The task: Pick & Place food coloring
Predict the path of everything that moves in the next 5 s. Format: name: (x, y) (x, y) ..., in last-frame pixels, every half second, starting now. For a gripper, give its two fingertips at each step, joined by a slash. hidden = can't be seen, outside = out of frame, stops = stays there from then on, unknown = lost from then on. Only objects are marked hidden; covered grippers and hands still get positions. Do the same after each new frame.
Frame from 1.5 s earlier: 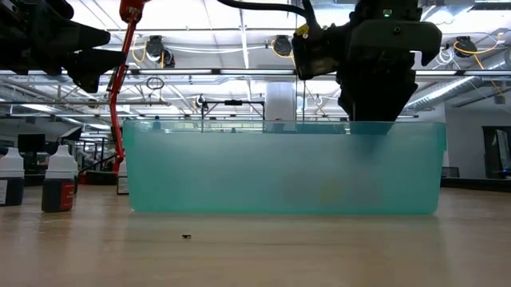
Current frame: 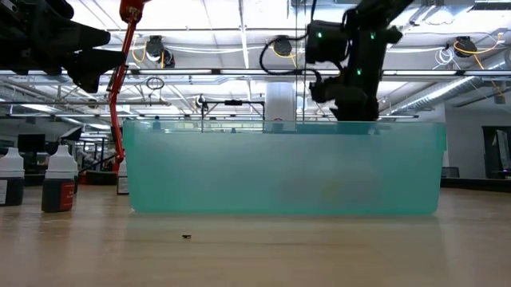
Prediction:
small dark food coloring bottle: hidden hidden hidden hidden hidden hidden hidden hidden hidden (360, 86) (338, 84)
robot's left gripper: (129, 54)/(113, 35) (129, 54)/(113, 35) (129, 54)/(113, 35) (129, 54)/(113, 35) (129, 54)/(113, 35) (129, 54)/(113, 35) (129, 54)/(113, 35) (129, 54)/(113, 35) (129, 54)/(113, 35) (132, 48)/(118, 27) (171, 40)/(168, 21)
robot's right gripper: (342, 146)/(348, 147) (344, 167)/(348, 166) (358, 155)/(362, 155) (395, 121)/(399, 121) (427, 159)/(432, 155) (427, 177)/(433, 175) (424, 185)/(430, 183) (413, 180)/(415, 180) (394, 145)/(395, 146) (360, 87)/(359, 88) (330, 85)/(330, 86)

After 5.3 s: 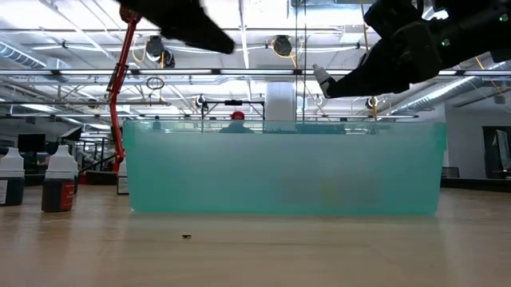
small dark food coloring bottle: (325, 82) (329, 81) (333, 80) (335, 80) (335, 80) (276, 91) (261, 138) (286, 178) (297, 190) (303, 195) (303, 195)
robot's left gripper: (241, 49)/(242, 46) (321, 48)/(329, 45) (333, 62)/(341, 61) (332, 73)/(340, 70) (339, 70)/(341, 68) (277, 86)/(277, 86) (273, 118)/(272, 116) (296, 159)/(296, 158) (305, 155)/(310, 151) (301, 120)/(307, 106) (280, 44)/(281, 29)
robot's right gripper: (326, 87)/(326, 88) (333, 80)/(332, 81) (334, 82)/(333, 83) (334, 81)/(333, 82) (334, 81)/(333, 82) (337, 76)/(333, 81) (340, 64)/(336, 72) (338, 61)/(334, 69) (339, 62)/(335, 69) (339, 64)/(336, 72) (331, 96)/(333, 100)

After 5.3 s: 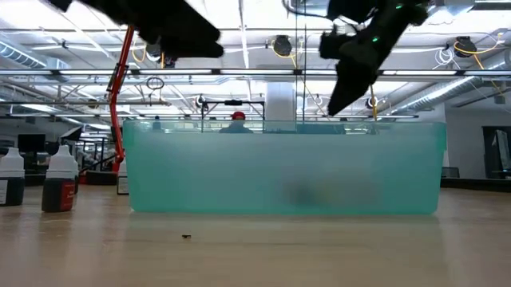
robot's left gripper: (230, 48)/(227, 32) (179, 47)/(174, 31) (161, 68)/(157, 53) (159, 75)/(156, 62) (142, 85)/(140, 75) (137, 90)/(134, 80) stops
robot's right gripper: (328, 108)/(330, 110) (324, 157)/(326, 156) (317, 170)/(318, 168) (317, 169)/(319, 168) (316, 169)/(318, 168) (316, 169)/(318, 168) (316, 168)/(317, 167) (308, 114)/(308, 114) (329, 112)/(327, 113) (338, 152)/(337, 152) (345, 168)/(342, 167)

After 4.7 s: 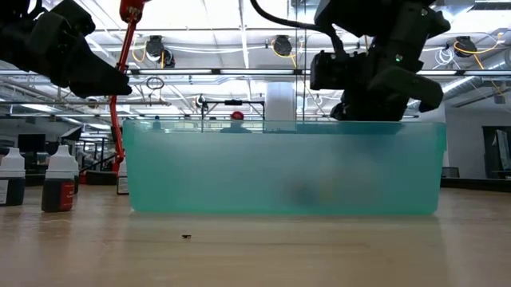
large purple food coloring bottle: hidden hidden hidden hidden hidden hidden hidden hidden (328, 86) (343, 113) (348, 134)
robot's right gripper: (344, 168)/(342, 167) (346, 166)/(342, 166) (341, 103)/(339, 105) (374, 116)/(380, 116) (372, 151)/(377, 147) (371, 161)/(375, 157) (373, 154)/(376, 152) (348, 109)/(349, 109) (329, 88)/(326, 89) (341, 102)/(337, 103) (346, 124)/(342, 123)

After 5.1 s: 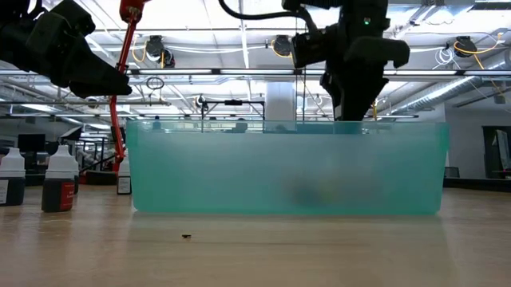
large purple food coloring bottle: (349, 140) (350, 151) stops
large green food coloring bottle: hidden hidden hidden hidden hidden hidden hidden hidden (332, 126) (359, 129) (385, 132)
robot's right gripper: (347, 130)/(342, 129) (352, 145)/(347, 143) (351, 138)/(344, 136) (326, 79)/(329, 82) (323, 124)/(330, 124) (320, 145)/(326, 145) (318, 153)/(324, 152) (320, 155)/(323, 154) (326, 67)/(327, 71) (384, 43)/(370, 54) (404, 95)/(387, 101)

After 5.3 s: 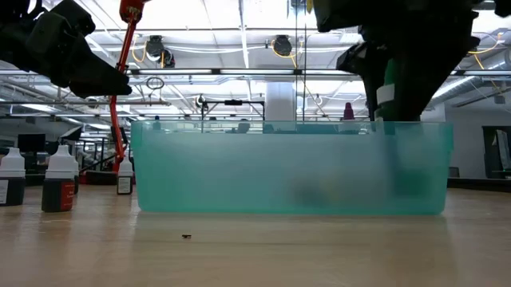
translucent teal plastic bin: (292, 167) (301, 167) (310, 167) stops
large purple food coloring bottle: (350, 151) (357, 151) (365, 151) stops
large green food coloring bottle: (402, 134) (417, 137) (432, 140) stops
robot's left gripper: (137, 90)/(134, 80) (137, 90)/(134, 80) (137, 90)/(134, 80) (137, 90)/(134, 80) (137, 90)/(134, 80) (143, 68)/(141, 52) (143, 68)/(140, 52) (143, 67)/(141, 49) (162, 56)/(164, 38) (244, 97)/(249, 95) (253, 161)/(258, 166)
robot's right gripper: (398, 123)/(381, 125) (398, 131)/(377, 134) (476, 57)/(437, 92) outside (395, 28)/(393, 39) (399, 40)/(385, 54) (397, 42)/(390, 52) (394, 60)/(388, 69) (394, 74)/(387, 82) stops

